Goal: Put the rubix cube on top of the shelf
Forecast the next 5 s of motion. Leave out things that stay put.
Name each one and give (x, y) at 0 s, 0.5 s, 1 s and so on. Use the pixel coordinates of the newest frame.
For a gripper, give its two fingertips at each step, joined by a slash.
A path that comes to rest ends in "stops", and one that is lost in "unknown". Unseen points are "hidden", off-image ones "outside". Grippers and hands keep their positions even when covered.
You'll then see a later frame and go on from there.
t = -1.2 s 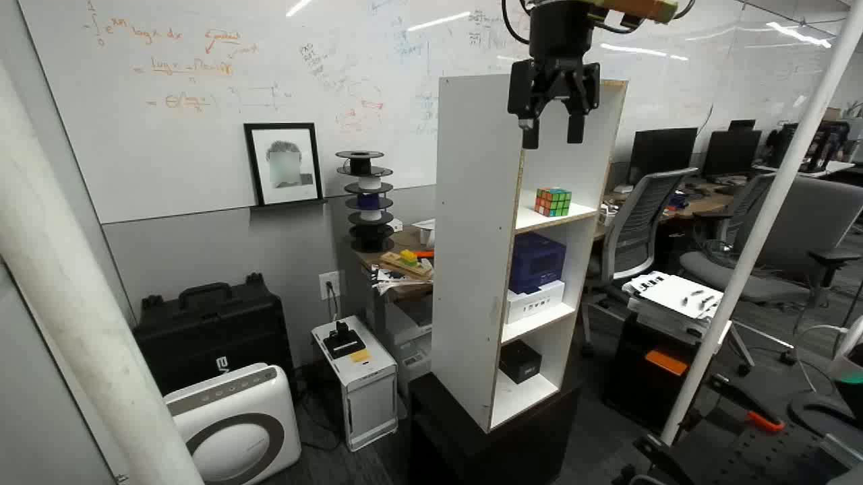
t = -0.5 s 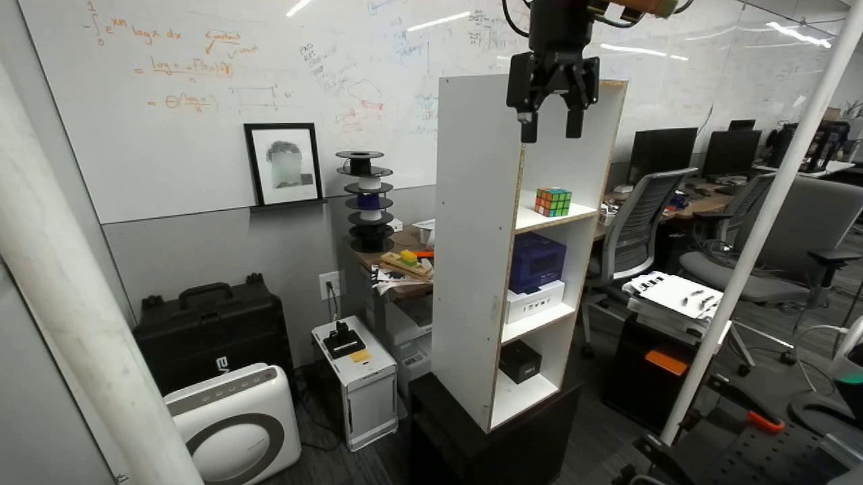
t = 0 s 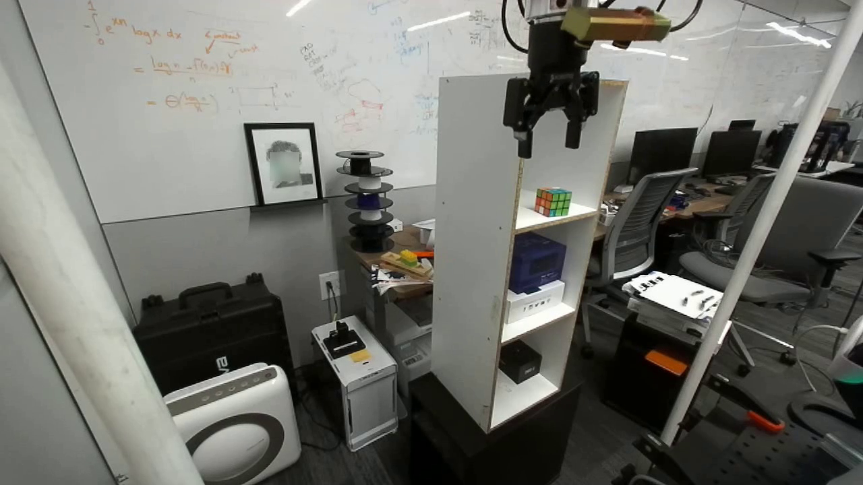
Rubik's cube: (553, 202) (553, 202) (553, 202) (553, 202) (553, 202) (552, 202) (551, 202) (558, 189) (584, 115) (595, 48) (571, 35)
gripper: (570, 147)/(526, 157) (589, 175)/(545, 181) (628, 176)/(586, 177) (624, 182)/(584, 182) (587, 186)/(550, 185) (570, 198)/(535, 197) (559, 204)/(536, 203) (568, 193)/(543, 193) (615, 134)/(586, 138) (613, 39)/(582, 40) (584, 43)/(556, 44)

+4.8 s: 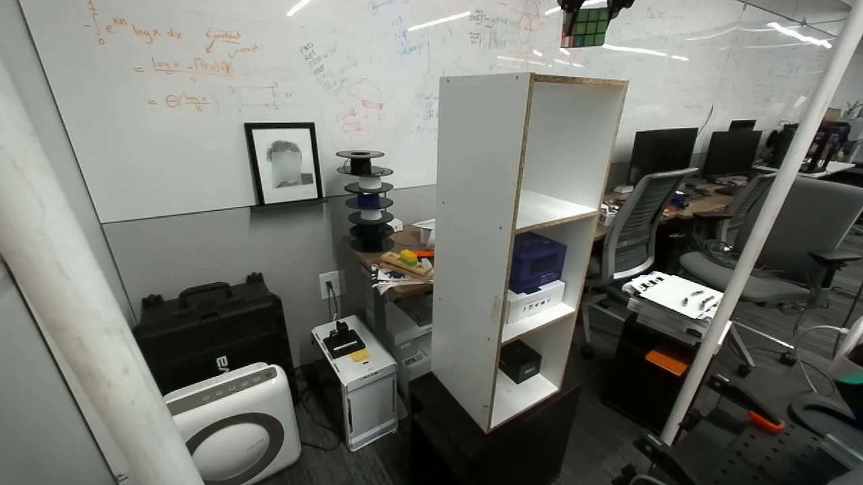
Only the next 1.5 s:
Rubik's cube: (584, 28) (552, 46) (547, 54) (545, 61)
gripper: (599, 32)/(569, 34) (565, 52)/(537, 52) (570, 35)/(527, 38) (599, 12)/(554, 22)

